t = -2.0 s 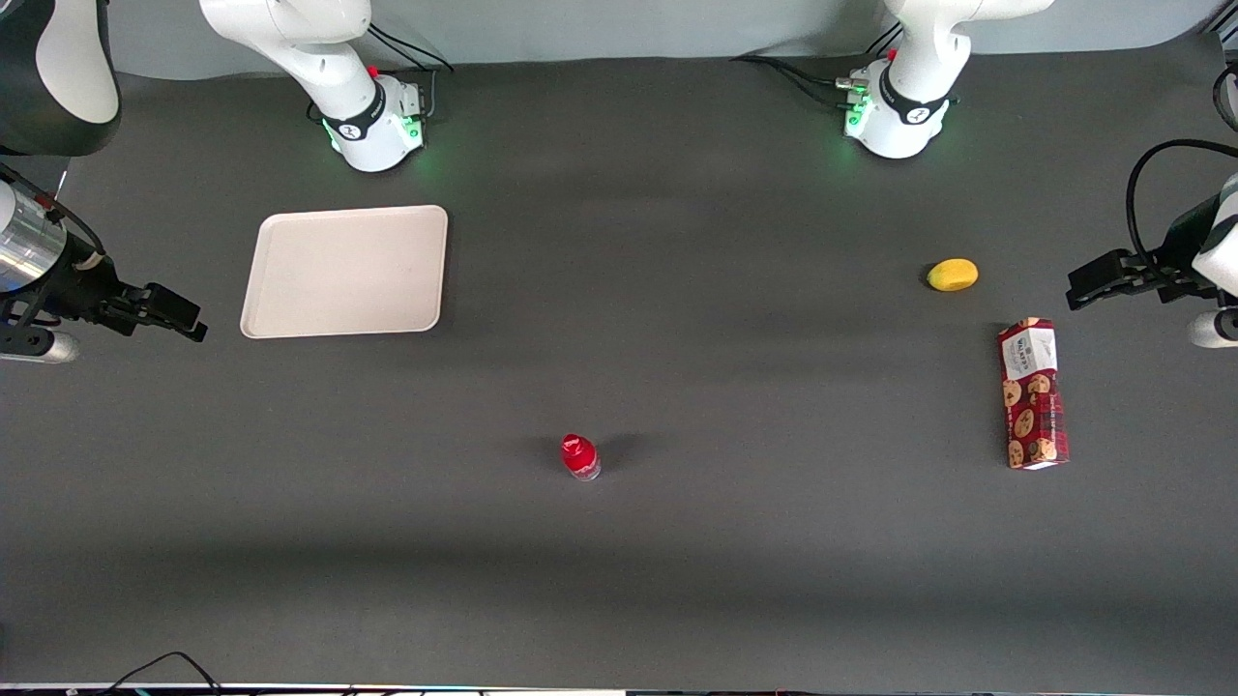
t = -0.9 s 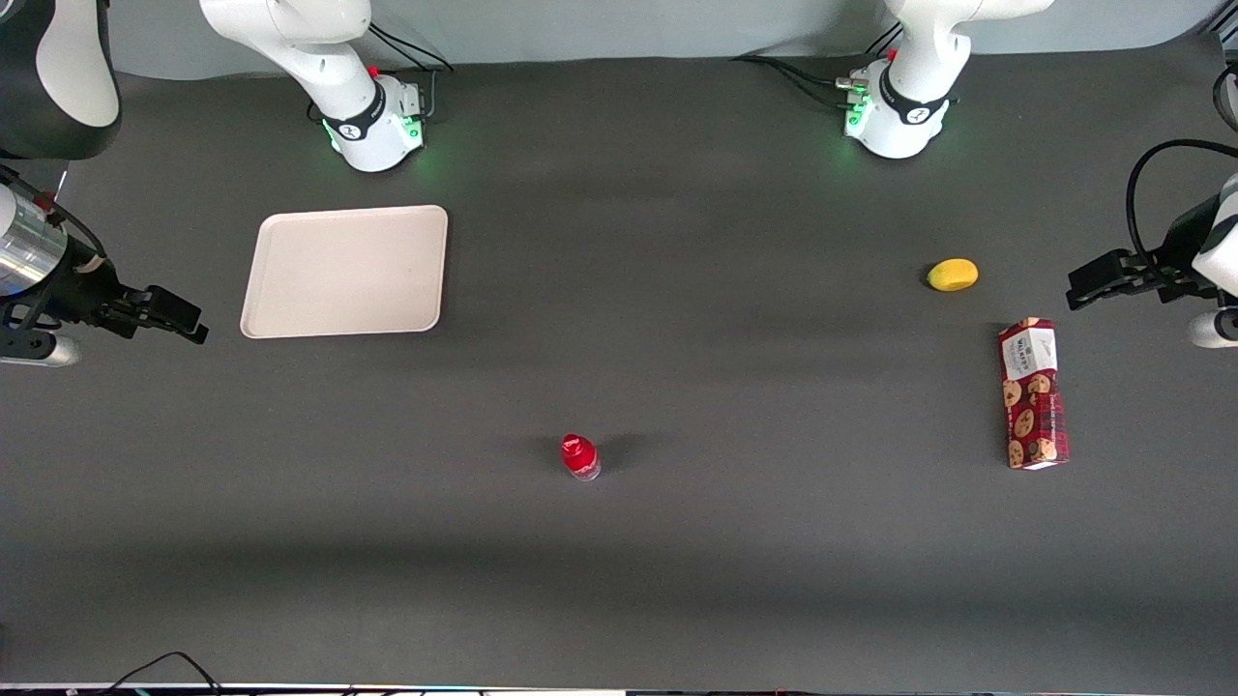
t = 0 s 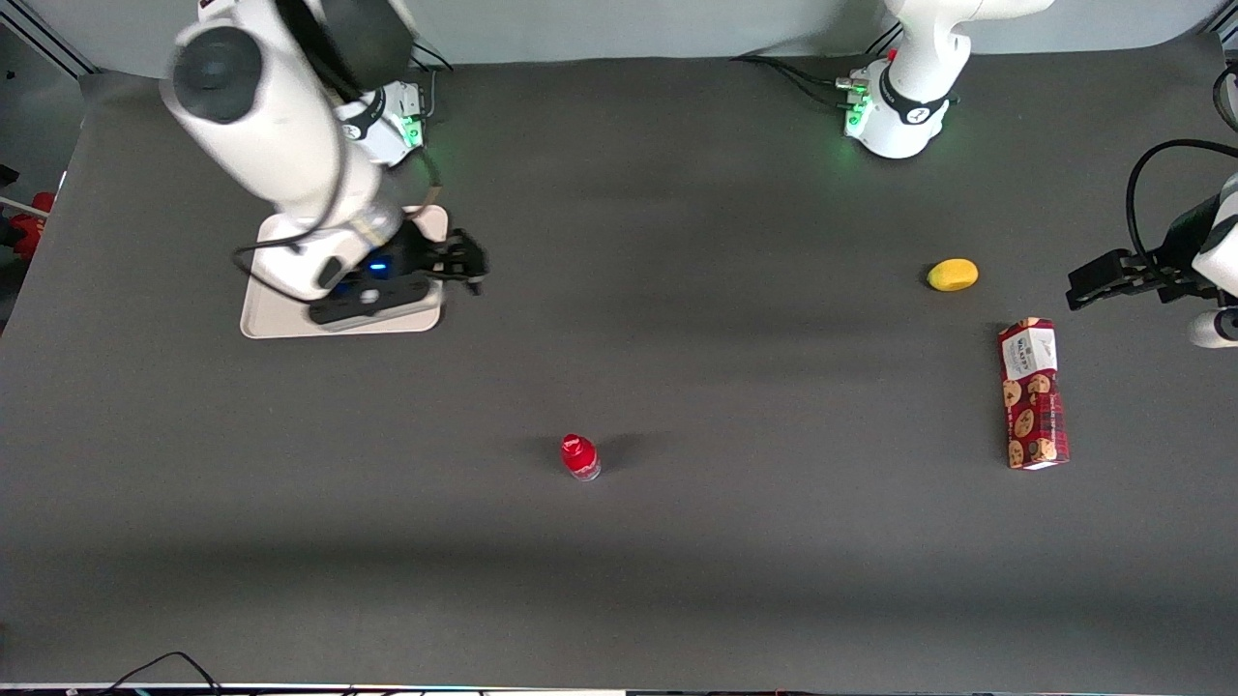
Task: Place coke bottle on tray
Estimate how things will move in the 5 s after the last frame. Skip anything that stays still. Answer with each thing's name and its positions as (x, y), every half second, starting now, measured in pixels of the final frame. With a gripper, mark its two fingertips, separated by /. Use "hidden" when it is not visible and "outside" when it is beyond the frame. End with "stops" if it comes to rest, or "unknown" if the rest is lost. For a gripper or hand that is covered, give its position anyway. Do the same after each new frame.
red coke bottle: (580, 456) (580, 456) (580, 456) (580, 456) (580, 456) (580, 456) (580, 456) (580, 456) (580, 456) (580, 456) (546, 422)
gripper: (403, 306)/(472, 289) (522, 343)/(588, 331) (525, 402)/(585, 396) (541, 425)/(600, 420) (538, 439)/(596, 435) (542, 446)/(599, 442) (544, 449)/(601, 445) (550, 447)/(605, 443) (558, 450)/(593, 448) (561, 452)/(590, 449) (531, 432)/(563, 427)

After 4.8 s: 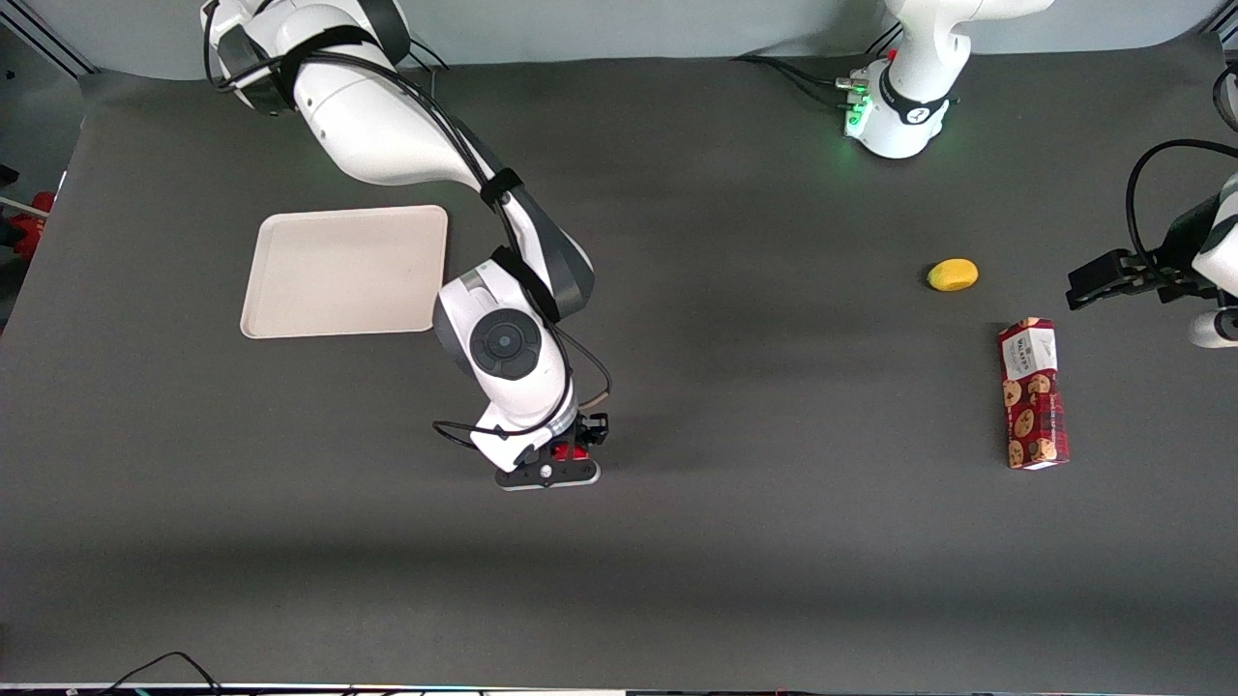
red coke bottle: (575, 452) (515, 389) (451, 344) (368, 347) (286, 313) (258, 306) (243, 300) (239, 293) stops
gripper: (552, 448)/(582, 446) (493, 388)/(529, 382) (425, 324)/(464, 316) (334, 345)/(370, 337) (253, 302)/(285, 293) (231, 305)/(259, 296) (217, 292)/(244, 285) (214, 287)/(240, 280) (198, 293)/(241, 282) (132, 305)/(196, 288) (101, 344)/(180, 324)

